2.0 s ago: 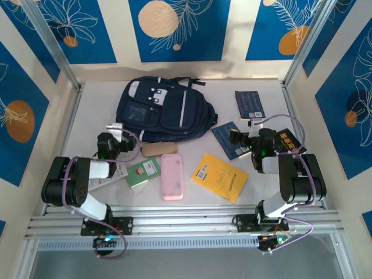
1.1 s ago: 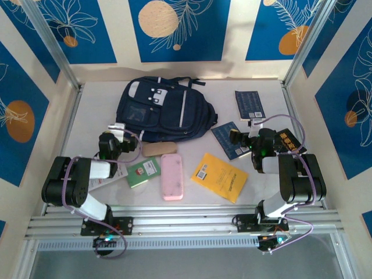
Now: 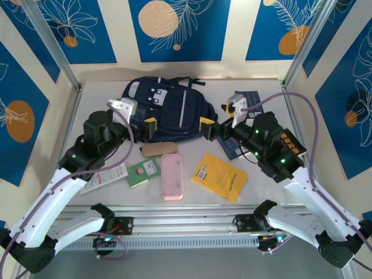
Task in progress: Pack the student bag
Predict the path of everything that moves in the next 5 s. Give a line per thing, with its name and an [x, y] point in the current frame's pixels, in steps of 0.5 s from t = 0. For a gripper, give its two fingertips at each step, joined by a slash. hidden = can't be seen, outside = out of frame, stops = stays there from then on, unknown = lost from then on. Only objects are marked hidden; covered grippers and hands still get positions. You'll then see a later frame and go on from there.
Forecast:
navy backpack: [165, 110] [165, 110] [165, 110] [167, 110] [170, 110] [171, 110] [170, 109] [169, 101] [174, 98] [183, 96] [184, 104]
robot's left gripper: [129, 110]/[152, 119] [140, 122]/[162, 124] [173, 106]/[186, 105] [181, 110]/[191, 108] [190, 110]/[190, 110] [191, 105]/[191, 105] [185, 96]/[185, 96] [178, 78]/[178, 78] [175, 72]/[175, 72] [177, 69]/[177, 69] [184, 79]/[184, 79]
robot's right gripper: [202, 118]/[222, 106] [216, 125]/[234, 129] [217, 130]/[227, 133] [216, 131]/[226, 134] [217, 138]/[221, 139] [216, 140]/[221, 142] [216, 140]/[221, 142] [214, 141]/[220, 143] [206, 144]/[213, 144] [195, 149]/[203, 143] [183, 155]/[190, 147]

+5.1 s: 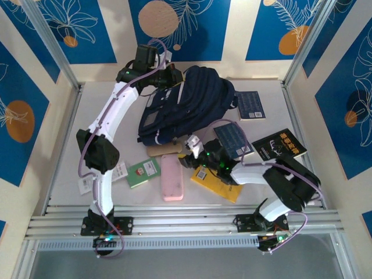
navy backpack: [185, 106] [183, 105] [182, 109] [181, 117] [182, 118] [183, 118] [186, 117] stops
robot's left gripper: [184, 79]/[184, 79] [183, 79]/[183, 79] [183, 80]/[183, 80] [177, 85]/[186, 80] [151, 132]/[160, 122] [156, 145]/[161, 135] [161, 141]/[161, 141] stops
robot's right gripper: [179, 154]/[186, 146] [170, 143]/[178, 137] [175, 139]/[175, 139] [179, 144]/[179, 144] [179, 148]/[179, 148] [178, 147]/[178, 147] [179, 149]/[179, 149] [178, 151]/[181, 150] [180, 151]/[180, 151] [184, 151]/[184, 151] [190, 150]/[190, 150]

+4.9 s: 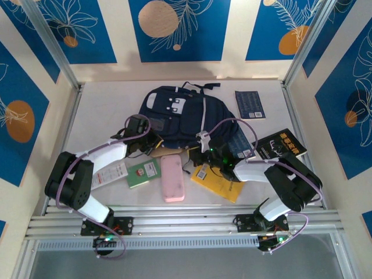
navy backpack: [187, 118] [185, 117] [182, 117] [182, 117] [181, 116] [180, 115] [178, 115] [178, 114] [179, 113] [182, 121] [180, 121]
robot's left gripper: [159, 141]/[159, 141] [152, 139]/[152, 139] [152, 138]/[152, 138] [152, 138]/[152, 138] [152, 138]/[152, 138] [151, 136]/[151, 136] [147, 133]/[147, 133] [144, 130]/[144, 130] [142, 105]/[146, 102] [136, 129]/[142, 119] [148, 146]/[154, 135]
robot's right gripper: [189, 150]/[189, 150] [197, 148]/[197, 148] [181, 154]/[187, 151] [182, 157]/[188, 154] [182, 153]/[183, 153] [186, 151]/[186, 151] [197, 150]/[197, 150] [213, 142]/[214, 142] [197, 137]/[198, 137] [178, 157]/[179, 157] [171, 156]/[171, 156]

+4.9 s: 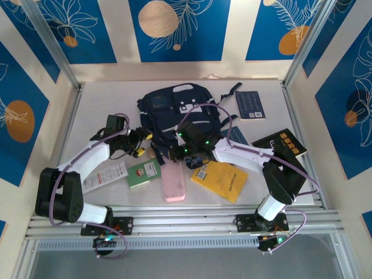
navy backpack: [180, 121] [180, 121] [178, 120] [178, 119] [180, 116] [191, 124] [192, 126] [193, 127] [193, 127] [193, 127] [190, 125]
robot's left gripper: [145, 149]/[151, 137] [155, 145]/[159, 136] [158, 140]/[158, 140] [153, 136]/[153, 136] [153, 131]/[153, 131] [146, 115]/[152, 107] [136, 144]/[143, 134] [151, 152]/[158, 142] [156, 148]/[156, 148] [155, 147]/[155, 147] [153, 144]/[153, 144]
robot's right gripper: [171, 155]/[171, 155] [170, 155]/[170, 155] [171, 156]/[171, 156] [187, 155]/[188, 155] [204, 145]/[204, 146] [177, 150]/[177, 150] [166, 157]/[167, 157] [165, 160]/[165, 160] [164, 161]/[164, 161] [170, 163]/[170, 163] [186, 167]/[187, 167]

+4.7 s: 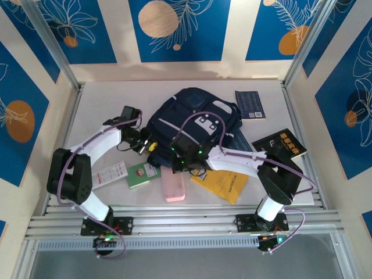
navy backpack: [193, 127] [188, 123] [182, 120] [177, 116] [173, 117] [169, 118] stops
robot's left gripper: [155, 146]/[155, 146] [153, 144]/[153, 144] [153, 143]/[153, 143] [149, 135]/[149, 135] [161, 138]/[161, 138] [168, 145]/[173, 140] [158, 136]/[167, 132] [122, 156]/[135, 150] [83, 180]/[94, 166] [90, 190]/[96, 174] [95, 190]/[100, 177]
robot's right gripper: [175, 165]/[176, 165] [196, 165]/[196, 165] [216, 158]/[216, 158] [209, 127]/[209, 127] [202, 117]/[209, 118] [206, 115]/[218, 118] [207, 123]/[221, 124] [183, 153]/[195, 151] [130, 154]/[141, 151] [121, 160]/[131, 159] [120, 169]/[124, 169]

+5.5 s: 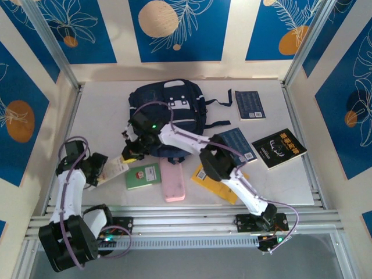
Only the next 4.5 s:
white printed stationery packet: [107, 172] [139, 157] [172, 142] [196, 140] [207, 145] [207, 156] [215, 153] [220, 152] stops
robot's left gripper: [99, 177]/[105, 162] [111, 145]/[124, 134] [133, 144]/[142, 132] [141, 145]/[150, 135] [145, 147]/[155, 137] [147, 149]/[157, 140] [149, 112]/[164, 109] [166, 117]/[177, 116] [175, 128]/[179, 128] [179, 131]/[180, 131]
robot's right gripper: [124, 161]/[124, 161] [166, 135]/[166, 135] [191, 140]/[191, 140] [209, 133]/[209, 133] [221, 151]/[222, 151] [212, 151]/[216, 153] [225, 146]/[225, 147] [227, 150]/[228, 150] stops

